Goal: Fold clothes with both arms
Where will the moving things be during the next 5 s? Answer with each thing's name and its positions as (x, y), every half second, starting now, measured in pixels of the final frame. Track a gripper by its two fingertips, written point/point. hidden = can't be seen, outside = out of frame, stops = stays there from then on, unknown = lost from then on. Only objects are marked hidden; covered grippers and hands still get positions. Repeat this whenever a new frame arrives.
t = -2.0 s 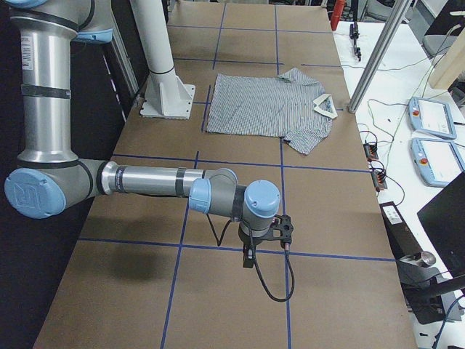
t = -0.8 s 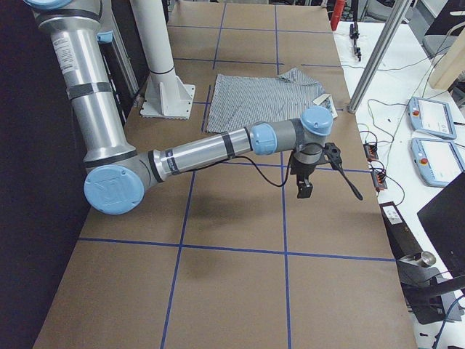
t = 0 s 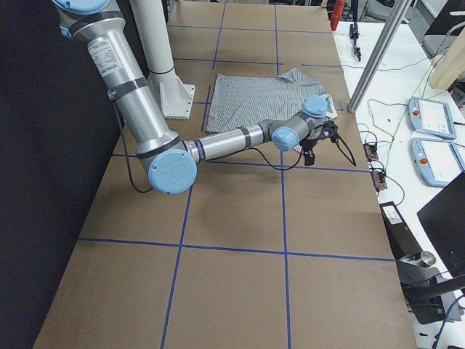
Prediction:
robot's right gripper: (302, 145)/(306, 161) (303, 141)/(306, 155) (302, 144)/(305, 158) (302, 148)/(304, 160) (303, 153)/(304, 157) (305, 150)/(305, 150) (304, 128)/(304, 128) (306, 108)/(306, 108) (302, 107)/(302, 107) (301, 106)/(304, 113) (306, 105)/(309, 118)

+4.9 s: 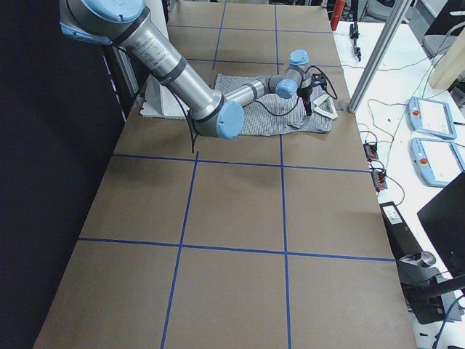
robot's left gripper: outside/(287, 4) outside/(288, 3) outside/(288, 3) outside/(288, 3) outside/(288, 3) outside/(288, 3) (292, 1)/(288, 7) (291, 27)/(291, 33) (291, 56)/(293, 63) (292, 66)/(295, 74) (294, 69)/(296, 76)
robot's right gripper: (306, 103)/(309, 116) (303, 114)/(305, 128) (299, 120)/(300, 132) (298, 126)/(298, 126) (295, 119)/(295, 120) (285, 113)/(286, 118) (281, 100)/(284, 113) (286, 93)/(286, 107) (288, 101)/(289, 115) (286, 107)/(288, 121) (286, 107)/(287, 121)

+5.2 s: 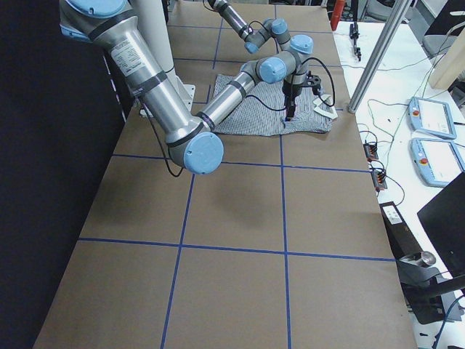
robot's left gripper: (294, 69)/(296, 76) (295, 71)/(296, 76) (296, 72)/(296, 73) (302, 80)/(302, 80) (306, 89)/(306, 90) (302, 86)/(306, 92) (284, 74)/(288, 80) (269, 60)/(270, 66) stops
robot's right gripper: (286, 107)/(287, 121) (286, 106)/(287, 121) (285, 108)/(287, 122) (284, 110)/(286, 124) (283, 110)/(284, 124) (281, 110)/(282, 123) (260, 113)/(259, 128) (229, 114)/(225, 128) (216, 118)/(211, 131) (214, 121)/(209, 133) (213, 123)/(209, 135)

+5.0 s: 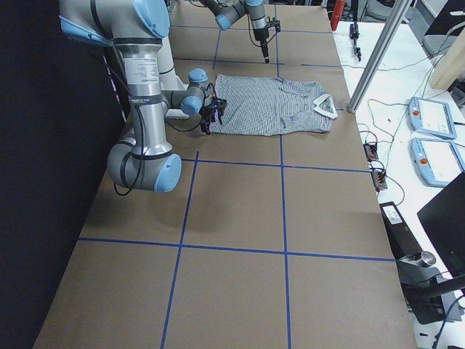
striped polo shirt: (270, 106) (270, 106) (270, 106) (271, 106) (271, 106) (271, 106) (271, 106) (271, 106) (270, 106) (270, 106) (256, 104)
robot's left gripper: (266, 59)/(267, 65) (266, 59)/(267, 65) (265, 59)/(266, 66) (249, 66)/(251, 73) (226, 68)/(230, 76) (219, 72)/(223, 79) (219, 73)/(222, 81) (218, 74)/(222, 81) (219, 79)/(219, 79) (217, 77)/(217, 77) (208, 70)/(208, 70)
robot's right gripper: (213, 123)/(209, 135) (212, 128)/(209, 134) (210, 130)/(210, 131) (212, 125)/(212, 125) (213, 123)/(213, 123) (213, 122)/(213, 122) (214, 121)/(214, 121) (214, 121)/(214, 121) (214, 120)/(214, 120) (214, 120)/(214, 120) (204, 113)/(204, 114)

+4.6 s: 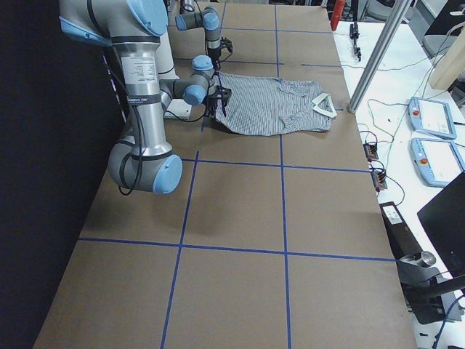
striped polo shirt: (270, 105) (252, 103) (243, 102) (251, 105) (258, 106) (265, 106) stops
robot's left gripper: (216, 75)/(216, 75) (202, 68)/(202, 68) (190, 58)/(190, 58) (211, 57)/(211, 58) (239, 57)/(240, 57) (268, 62)/(268, 62) (278, 70)/(279, 70) (280, 73)/(280, 73) (279, 74)/(279, 75) (280, 70)/(281, 74) (283, 60)/(287, 66)
robot's right gripper: (213, 119)/(213, 119) (198, 111)/(198, 111) (184, 108)/(184, 108) (218, 105)/(218, 106) (259, 109)/(259, 109) (286, 112)/(286, 112) (298, 123)/(298, 124) (298, 124)/(298, 125) (297, 124)/(297, 124) (293, 123)/(295, 130) (282, 115)/(284, 129)

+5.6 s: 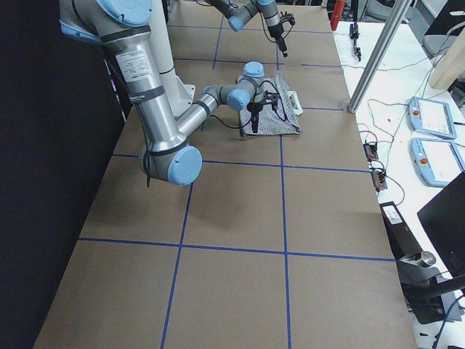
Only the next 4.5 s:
striped polo shirt: (268, 105) (268, 105) (268, 105) (268, 105) (264, 108) (251, 116) (238, 124) stops
robot's left gripper: (281, 53)/(285, 59) (280, 53)/(284, 59) (279, 54)/(283, 60) (279, 54)/(283, 60) (279, 54)/(283, 60) (278, 55)/(282, 61) (273, 58)/(276, 64) (259, 68)/(262, 73) (226, 83)/(232, 90) (220, 86)/(226, 93)
robot's right gripper: (252, 121)/(252, 134) (244, 128)/(244, 140) (243, 131)/(243, 142) (243, 134)/(243, 138) (244, 132)/(244, 133) (224, 136)/(224, 137) (194, 140)/(194, 141) (194, 127)/(191, 138) (209, 114)/(205, 128) (212, 112)/(208, 126)

